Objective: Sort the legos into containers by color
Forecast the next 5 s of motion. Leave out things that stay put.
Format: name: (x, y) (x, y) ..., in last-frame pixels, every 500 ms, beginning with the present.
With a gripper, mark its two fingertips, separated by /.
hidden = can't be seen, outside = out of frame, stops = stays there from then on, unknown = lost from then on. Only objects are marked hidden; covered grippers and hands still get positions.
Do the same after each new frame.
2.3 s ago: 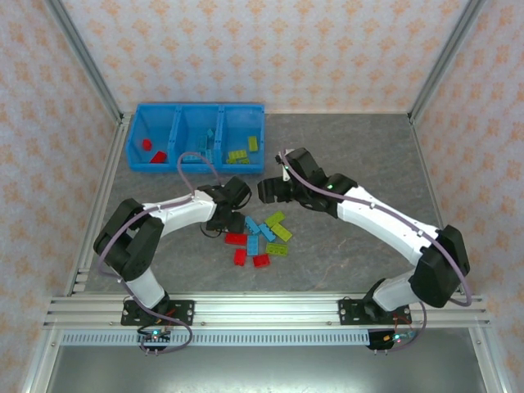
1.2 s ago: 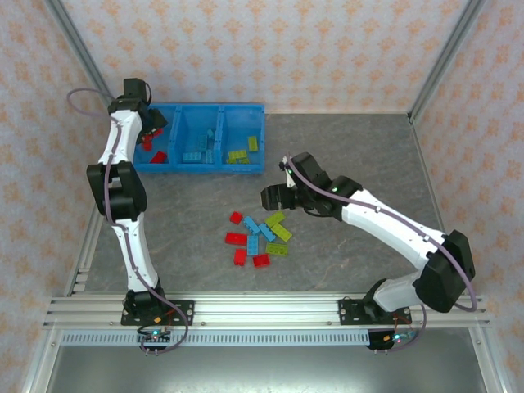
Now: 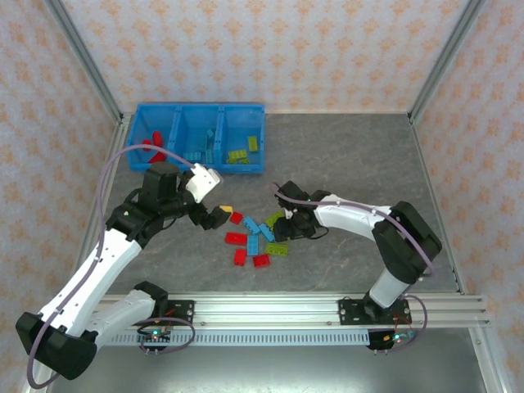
green lego brick: (282, 233) (280, 225) (278, 223) hidden hidden hidden hidden hidden (239, 138) stops
robot's left gripper: (210, 182)/(230, 207) (211, 183)/(230, 209) (207, 182)/(227, 207) (206, 181)/(226, 207) (205, 182)/(226, 207) (193, 174)/(219, 196) (190, 173)/(216, 194) (203, 176)/(229, 181) (222, 212)/(241, 213) (227, 217)/(240, 218) (223, 211)/(231, 211)
robot's right gripper: (280, 237)/(295, 234) (285, 235)/(291, 234) (274, 212)/(287, 208) (277, 231)/(284, 226) (273, 206)/(277, 204) (238, 137)/(243, 136) (231, 129)/(241, 127) (273, 163)/(300, 154) (275, 183)/(303, 176) (274, 184)/(301, 178) (267, 191)/(293, 186)

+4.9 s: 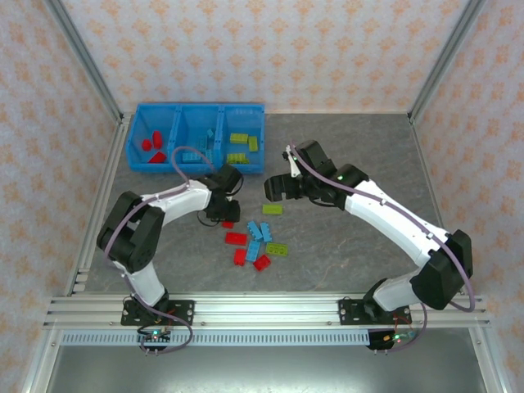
small red lego brick: (228, 223) hidden (164, 149) stops
green lego brick: (273, 210) (273, 210) (273, 210) (273, 210) (275, 210) (276, 210) (276, 211) hidden (240, 148) (243, 148) (245, 149)
robot's left gripper: (226, 218)/(234, 218) (165, 148)/(173, 144) (141, 124)/(154, 118) (162, 125)/(177, 121) (206, 191)/(226, 211) (215, 195)/(231, 223) (215, 195)/(230, 223) (199, 186)/(221, 210) (195, 182)/(219, 206) (192, 181)/(220, 196) (219, 217)/(247, 220)
robot's right gripper: (270, 189)/(296, 183) (264, 193)/(289, 189) (271, 195)/(297, 191) (273, 197)/(300, 195) (265, 206)/(293, 206) (264, 207)/(286, 207) (268, 202)/(284, 202) (241, 129)/(257, 127) (229, 132)/(251, 124) (255, 144)/(283, 137) (276, 181)/(304, 175)

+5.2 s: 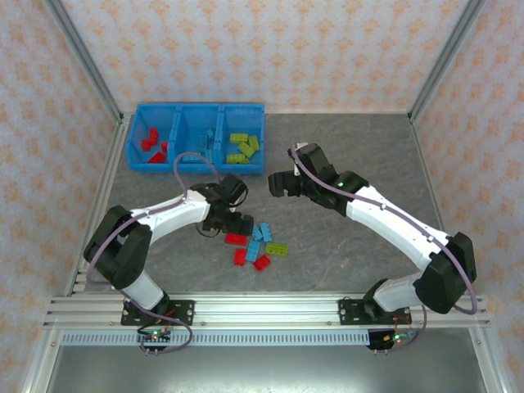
long red lego brick: (236, 238) (225, 226) (214, 213) hidden (149, 144) hidden (149, 145) stops
blue lego brick: (266, 232) (267, 232) (267, 232) (267, 232) (267, 232) (267, 232) (267, 232) (268, 232) (269, 230) hidden (235, 149)
robot's left gripper: (219, 227)/(246, 231) (225, 234)/(243, 237) (207, 209)/(225, 209) (139, 129)/(155, 121) (135, 128)/(155, 117) (175, 131)/(206, 136) (203, 183)/(223, 210) (205, 185)/(222, 213) (199, 183)/(219, 210) (198, 183)/(218, 210) (168, 167)/(200, 184)
robot's right gripper: (275, 181)/(303, 176) (274, 182)/(302, 177) (264, 198)/(289, 194) (263, 196)/(288, 193) (269, 193)/(295, 189) (270, 203)/(293, 203) (265, 229)/(279, 228) (265, 235)/(274, 234) (273, 230)/(284, 229) (277, 228)/(282, 227) (234, 157)/(239, 156)

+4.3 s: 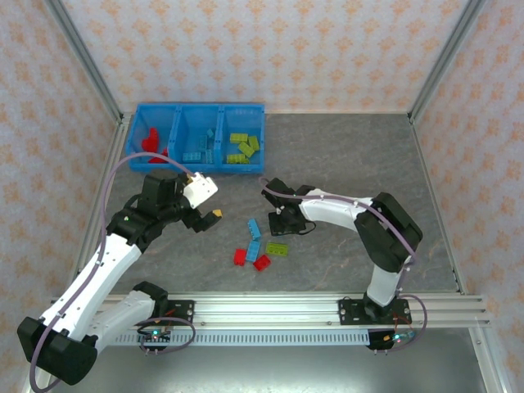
blue lego brick: (254, 229) (254, 229) (254, 229) (254, 229) (254, 229) (254, 229) (254, 229) (253, 230) hidden (201, 131) (201, 136)
blue lego brick: hidden (248, 165) (218, 137) (208, 144) (201, 143) (201, 143) (201, 143) (201, 143) hidden (201, 143) (201, 143)
robot's left gripper: (198, 183)/(218, 210) (191, 177)/(215, 201) (140, 165)/(176, 171) (140, 165)/(176, 170) (142, 162)/(173, 160) (220, 201)/(242, 195) (244, 227)/(260, 222) (245, 224)/(250, 222) (188, 144)/(194, 141) (184, 129)/(196, 125) (184, 127)/(198, 124)
robot's right gripper: (277, 231)/(285, 230) (259, 195)/(264, 194) (205, 135)/(210, 134) (201, 136)/(215, 132) (242, 151)/(264, 143) (278, 187)/(306, 186) (287, 178)/(314, 182) (282, 190)/(307, 193) (279, 193)/(302, 197) (283, 191)/(306, 195) (284, 206)/(307, 211)

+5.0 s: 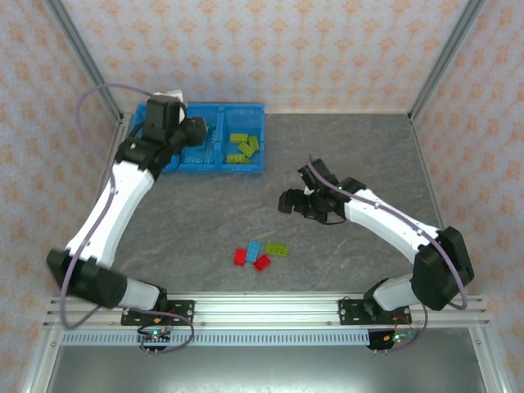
green lego brick: (277, 249) (277, 249) (277, 247) (278, 243) (278, 240) hidden hidden hidden hidden (235, 145) (235, 145)
robot's left gripper: (184, 127)/(198, 125) (207, 172)/(225, 187) (209, 176)/(227, 202) (207, 176)/(225, 202) (207, 177)/(225, 204) (206, 177)/(224, 204) (186, 163)/(212, 185) (182, 161)/(210, 181) (180, 162)/(210, 171) (224, 231)/(247, 235) (231, 250)/(248, 253)
robot's right gripper: (284, 207)/(307, 212) (270, 238)/(299, 244) (266, 250)/(294, 253) (262, 239)/(291, 239) (265, 238)/(290, 234) (272, 237)/(287, 234) (252, 133)/(268, 133) (230, 126)/(251, 122) (271, 142)/(302, 136) (289, 177)/(320, 172) (287, 182)/(317, 178)

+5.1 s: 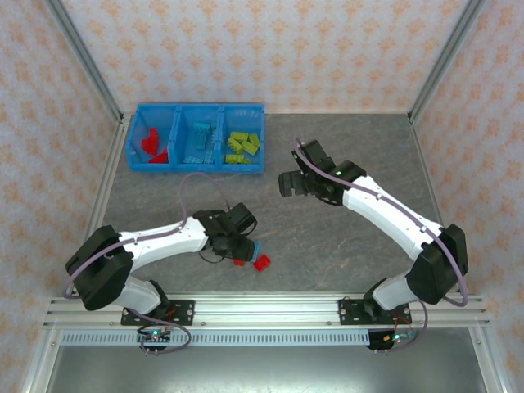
square red lego brick: (240, 257) (235, 257) (201, 212) (167, 166) (151, 150) (149, 154) (146, 158) (146, 158) (146, 158) (146, 158) hidden
square red lego brick: (262, 263) (262, 263) (262, 263) (262, 263) (262, 263) (262, 263) (262, 263) (262, 263) (262, 263) (237, 211) (179, 147)
robot's left gripper: (232, 251)/(248, 254) (232, 254)/(241, 256) (190, 183)/(199, 182) (144, 129)/(152, 125) (148, 132)/(162, 125) (246, 215)/(258, 219) (265, 254)/(276, 263) (262, 251)/(271, 260) (262, 254)/(269, 260) (243, 200)/(250, 202) (165, 127)/(173, 125)
robot's right gripper: (287, 184)/(318, 179) (286, 186)/(317, 182) (263, 191)/(289, 190) (268, 185)/(295, 184) (272, 178)/(300, 179) (293, 170)/(322, 175) (313, 171)/(339, 183) (311, 175)/(336, 186) (310, 175)/(335, 187) (295, 185)/(318, 196) (285, 188)/(307, 198)

